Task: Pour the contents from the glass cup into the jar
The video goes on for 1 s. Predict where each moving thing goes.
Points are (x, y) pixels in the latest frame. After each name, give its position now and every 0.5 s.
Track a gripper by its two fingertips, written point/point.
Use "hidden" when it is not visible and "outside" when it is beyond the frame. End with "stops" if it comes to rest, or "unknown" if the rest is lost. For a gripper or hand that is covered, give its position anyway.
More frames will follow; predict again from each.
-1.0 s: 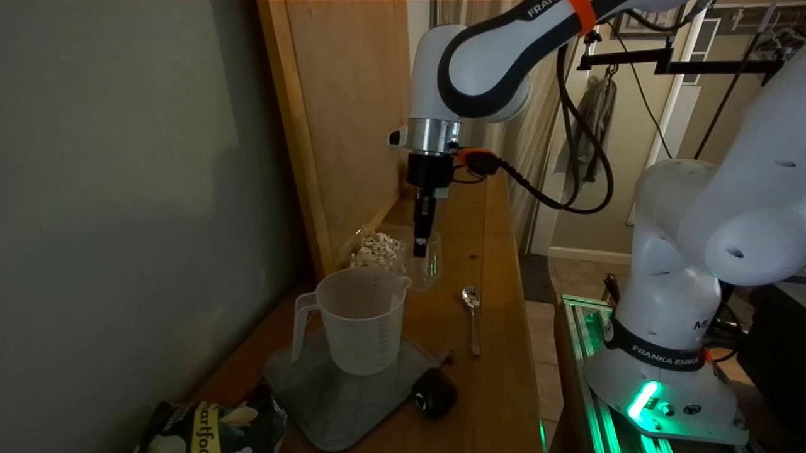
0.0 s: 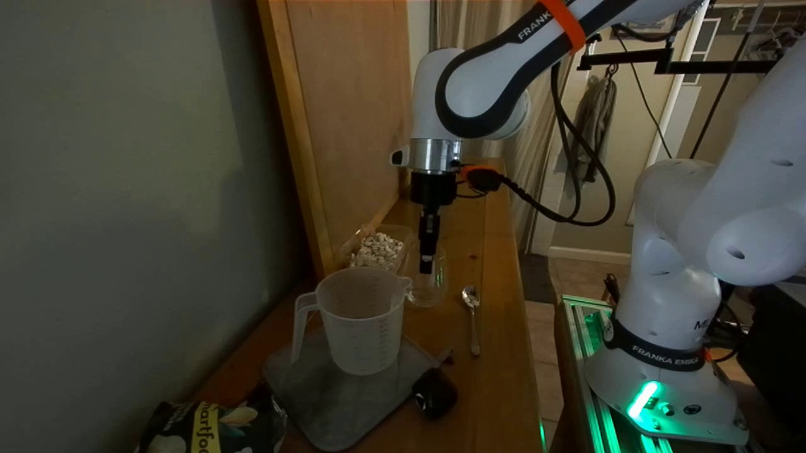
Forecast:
gripper: (426, 270)/(426, 272) (425, 264)/(425, 274) (417, 243)/(418, 260)

